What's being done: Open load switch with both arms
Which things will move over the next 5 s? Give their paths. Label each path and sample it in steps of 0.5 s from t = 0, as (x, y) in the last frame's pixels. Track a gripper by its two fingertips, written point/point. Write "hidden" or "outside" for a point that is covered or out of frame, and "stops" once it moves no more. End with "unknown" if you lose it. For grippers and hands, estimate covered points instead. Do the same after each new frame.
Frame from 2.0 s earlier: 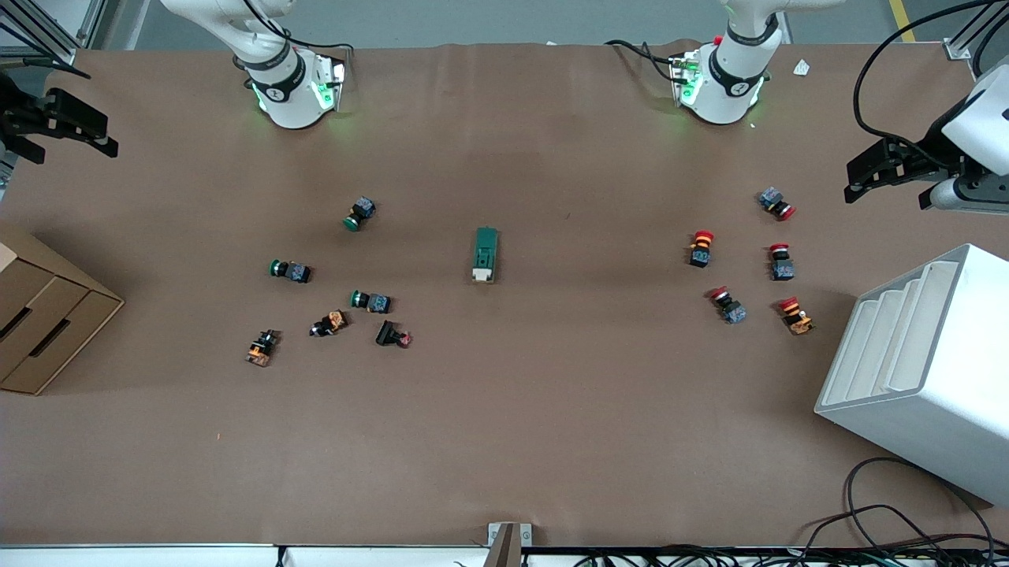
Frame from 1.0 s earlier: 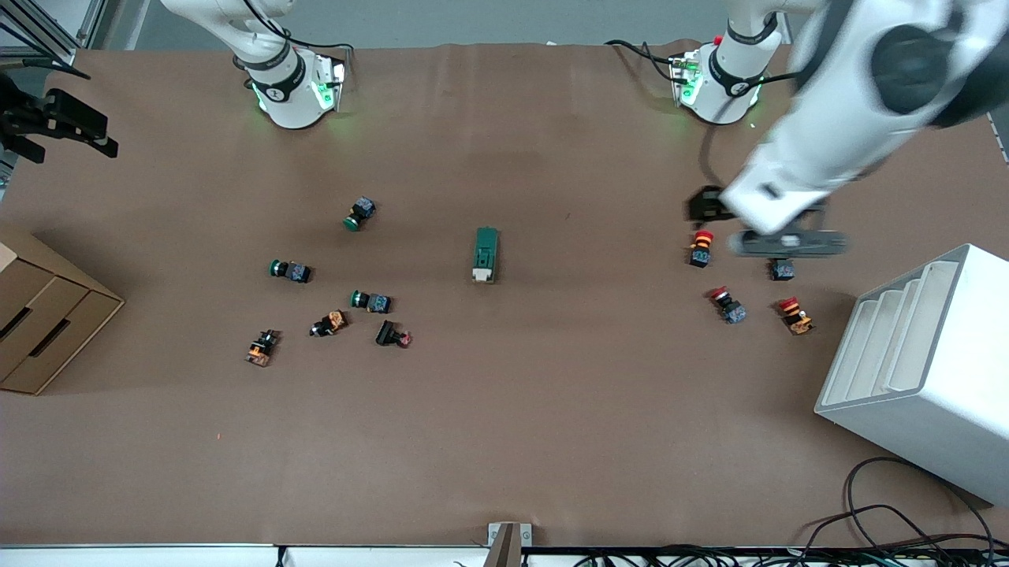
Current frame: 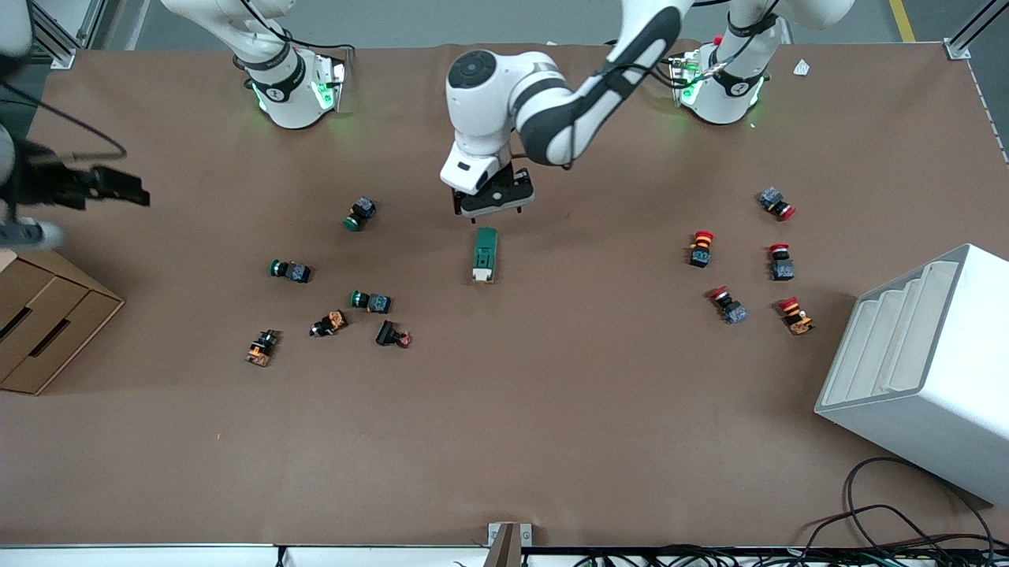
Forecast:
robot's left gripper: (474, 220)/(516, 210) (471, 222)/(509, 211) (472, 227)/(509, 221) (471, 227)/(507, 226) stops
robot's right gripper: (88, 205)/(148, 200) (99, 238)/(152, 239) (212, 255)/(260, 277) (343, 260)/(373, 298) (421, 260)/(436, 302) (457, 261)/(462, 303) (472, 257)/(476, 298) (480, 244)/(484, 284) (477, 238)/(481, 278) (479, 224)/(483, 265) (475, 214)/(481, 255)

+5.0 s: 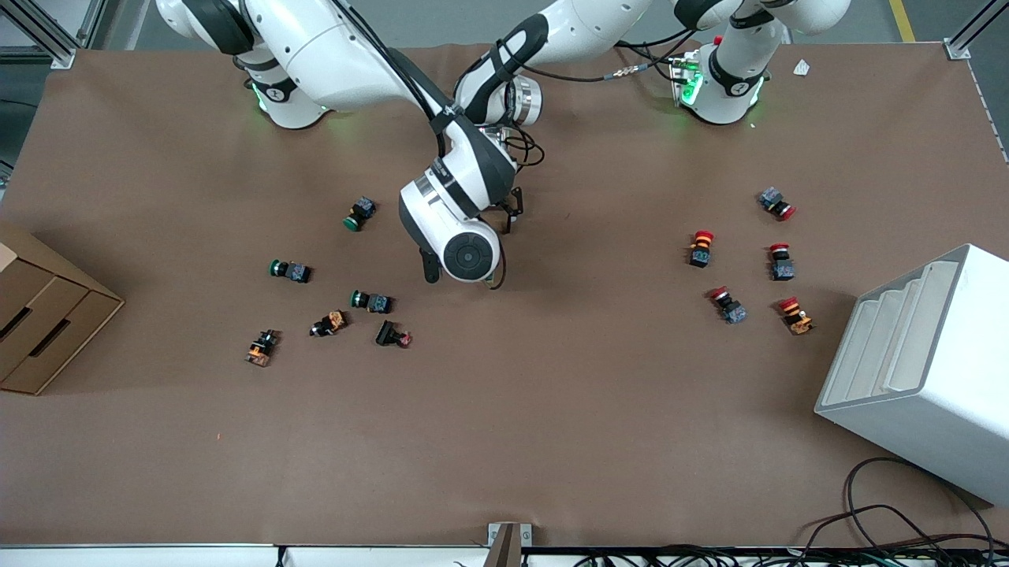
robot's left gripper: (470, 232)/(507, 233) (470, 232)/(507, 233) (470, 232)/(507, 233) (470, 232)/(507, 233) (470, 232)/(507, 233) (470, 232)/(507, 233) (470, 232)/(507, 233) (470, 232)/(507, 233) (473, 229)/(511, 225) (472, 234)/(513, 224) (502, 251)/(547, 234)
robot's right gripper: (475, 215)/(481, 256) (477, 208)/(483, 249) (476, 202)/(482, 242) (478, 197)/(485, 238) (478, 194)/(486, 234) (477, 194)/(485, 234) (474, 198)/(484, 237) (436, 240)/(457, 277) (347, 290)/(387, 315) (216, 304)/(268, 313) (117, 272)/(175, 271)

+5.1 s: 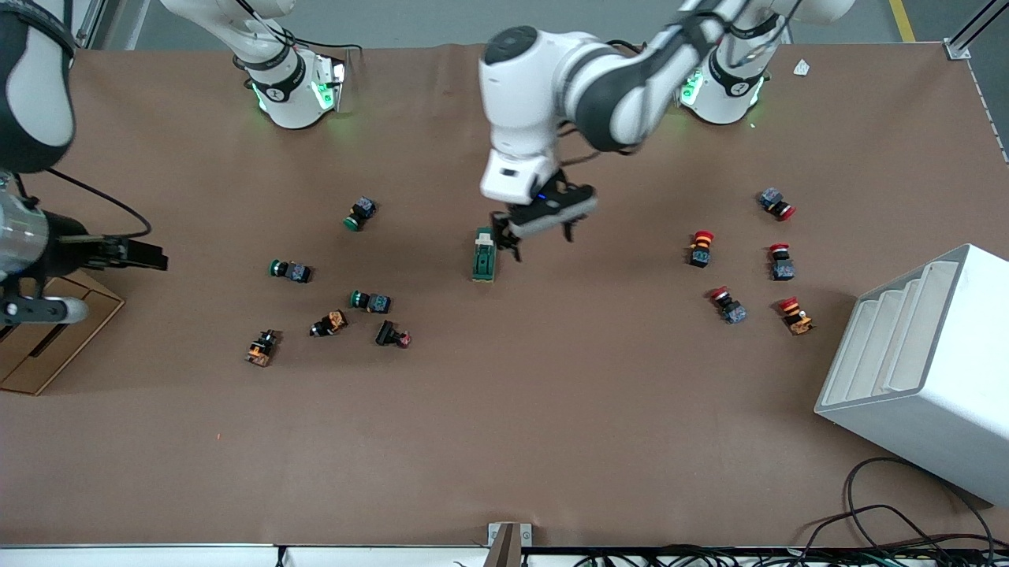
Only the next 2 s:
robot's left gripper: (518, 258)/(564, 240) (597, 286)/(647, 267) (699, 280)/(758, 271) (781, 247)/(843, 245) (838, 215)/(903, 216)
robot's right gripper: (108, 265)/(166, 265) (80, 256)/(141, 257) (85, 252)/(146, 252) (84, 231)/(147, 229) (65, 198)/(130, 197)

